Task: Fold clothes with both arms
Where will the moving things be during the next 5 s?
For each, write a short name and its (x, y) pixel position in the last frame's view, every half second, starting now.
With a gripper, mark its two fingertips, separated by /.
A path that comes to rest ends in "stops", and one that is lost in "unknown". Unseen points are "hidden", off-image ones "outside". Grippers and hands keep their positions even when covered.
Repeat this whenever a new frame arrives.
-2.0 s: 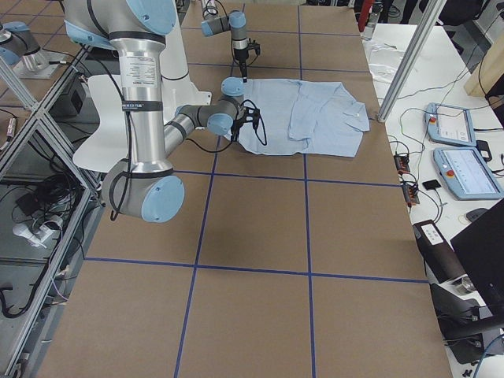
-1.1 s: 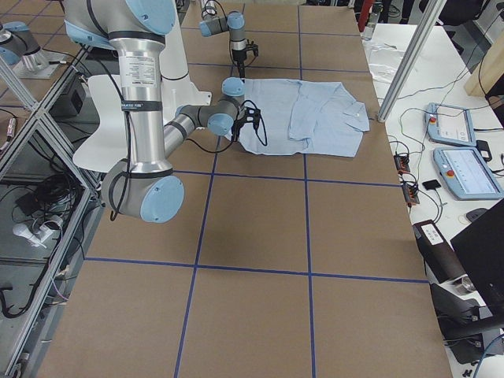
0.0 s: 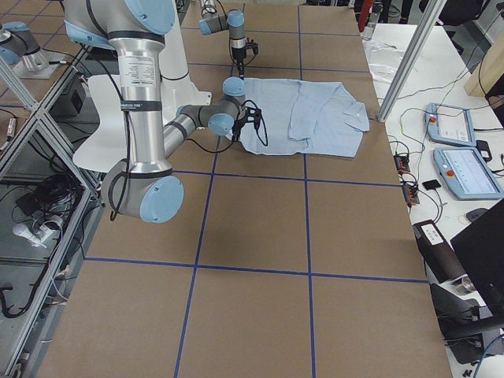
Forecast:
light blue shirt: (301, 117) (302, 117) (304, 117) (305, 116) (307, 116) (313, 114) (317, 113) (322, 111) (324, 113) (326, 116) (327, 118)
robot's left gripper: (242, 81)/(242, 81) (245, 79)/(245, 79) (252, 75)/(252, 75) (255, 72)/(255, 72) (260, 69)/(260, 69) (277, 58)/(277, 58) (292, 53)/(292, 53) (314, 53)/(314, 53) (329, 62)/(329, 62) (334, 67)/(334, 67) (333, 70)/(333, 70)
robot's right gripper: (237, 140)/(237, 140) (240, 138)/(240, 138) (245, 136)/(245, 136) (249, 135)/(249, 135) (256, 131)/(256, 131) (274, 122)/(274, 122) (294, 118)/(294, 118) (323, 117)/(323, 117) (339, 125)/(339, 125) (340, 134)/(340, 134) (337, 135)/(337, 135)

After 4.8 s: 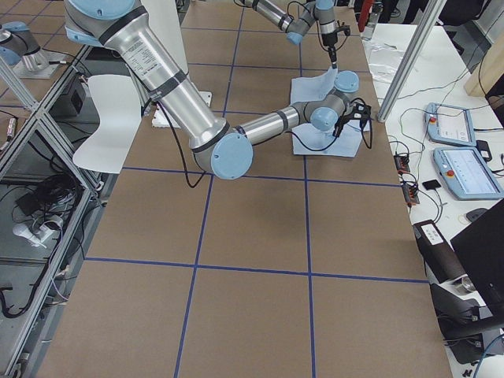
light blue shirt: (327, 117) (327, 118) (327, 119) (327, 119) (327, 119) (327, 119) (327, 119) (325, 119) (324, 120) (303, 126) (275, 134)
robot's left gripper: (334, 69)/(334, 69) (333, 68)/(333, 71) (330, 63)/(332, 68) (329, 61)/(331, 65) (328, 60)/(330, 64) (327, 60)/(330, 64) (327, 60)/(329, 64) (327, 60)/(329, 64) (326, 59)/(328, 63) (324, 56)/(326, 60) (323, 54)/(325, 57)
robot's right gripper: (337, 135)/(337, 135) (338, 134)/(337, 135) (339, 128)/(335, 140) (318, 128)/(314, 144) (304, 138)/(299, 154) (303, 142)/(299, 157) (303, 146)/(300, 158) (299, 151)/(299, 151) (294, 147)/(294, 147) (273, 144)/(273, 144) (230, 137)/(230, 137)

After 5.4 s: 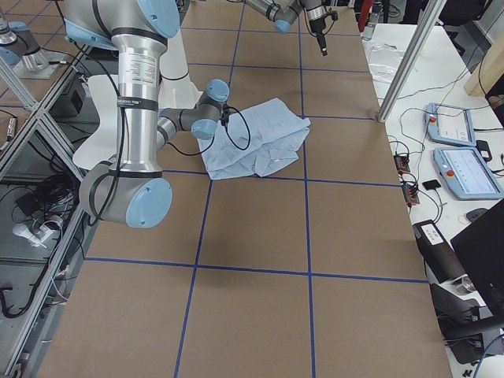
light blue shirt: (254, 140) (250, 141) (247, 141) (246, 141) (246, 141) (246, 141) (247, 140) (249, 139) (257, 135) (274, 127) (290, 119)
robot's left gripper: (323, 53)/(324, 57) (318, 54)/(319, 58) (294, 75)/(296, 77) (275, 89)/(279, 93) (273, 96)/(277, 101) (271, 100)/(275, 105) (271, 102)/(274, 106) (273, 103)/(273, 103) (288, 94)/(288, 94) (317, 93)/(317, 93) (334, 92)/(334, 92)
robot's right gripper: (195, 127)/(195, 127) (195, 115)/(195, 127) (229, 103)/(229, 123) (241, 102)/(240, 122) (242, 102)/(241, 122) (242, 102)/(241, 123) (243, 103)/(242, 123) (244, 103)/(242, 124) (245, 104)/(243, 124) (248, 104)/(246, 125) (251, 105)/(249, 125)

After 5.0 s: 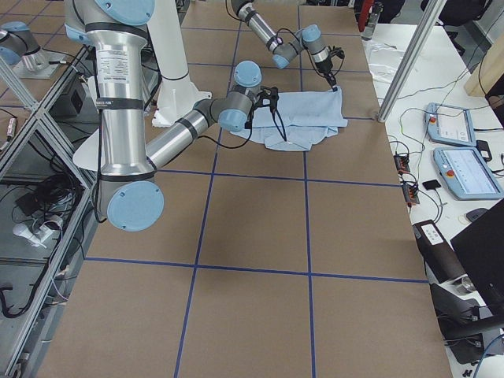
robot's left gripper: (334, 92)/(334, 92) (337, 91)/(337, 92) (335, 84)/(339, 89) (319, 68)/(322, 74) (301, 54)/(304, 59) (294, 49)/(296, 54) (293, 50)/(295, 55) (291, 53)/(293, 58) stops
robot's right gripper: (251, 105)/(249, 125) (253, 105)/(252, 125) (255, 102)/(254, 123) (256, 100)/(256, 119) (256, 97)/(259, 113) (250, 104)/(255, 116) (247, 111)/(253, 122) (247, 116)/(253, 126) (247, 115)/(252, 125) (245, 116)/(250, 126) (248, 119)/(254, 128)

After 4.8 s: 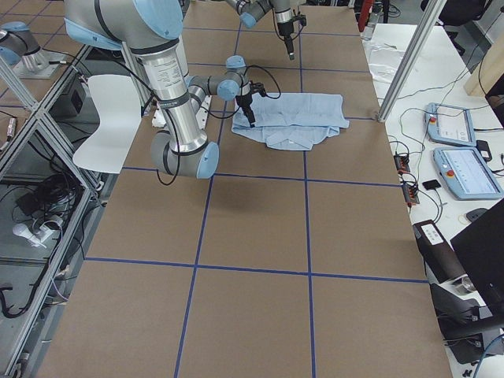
robot's right gripper: (247, 118)/(252, 127) (250, 122)/(256, 132) (248, 127)/(254, 136) (248, 120)/(254, 130) (251, 117)/(257, 126) (250, 116)/(255, 125) (250, 118)/(254, 124) (253, 121)/(253, 121) (250, 124)/(250, 124) (251, 135)/(251, 135) (257, 129)/(260, 135)

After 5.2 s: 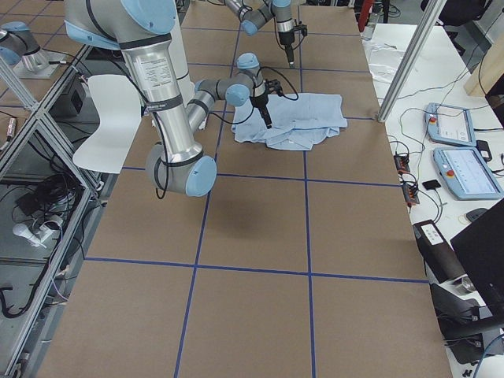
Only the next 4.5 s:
robot's right gripper: (263, 118)/(268, 128) (275, 115)/(282, 126) (281, 120)/(288, 130) (282, 123)/(289, 133) (282, 125)/(289, 135) (284, 131)/(291, 140) (292, 139)/(299, 149) (292, 130)/(301, 140) (281, 124)/(290, 134) (276, 127)/(285, 136)

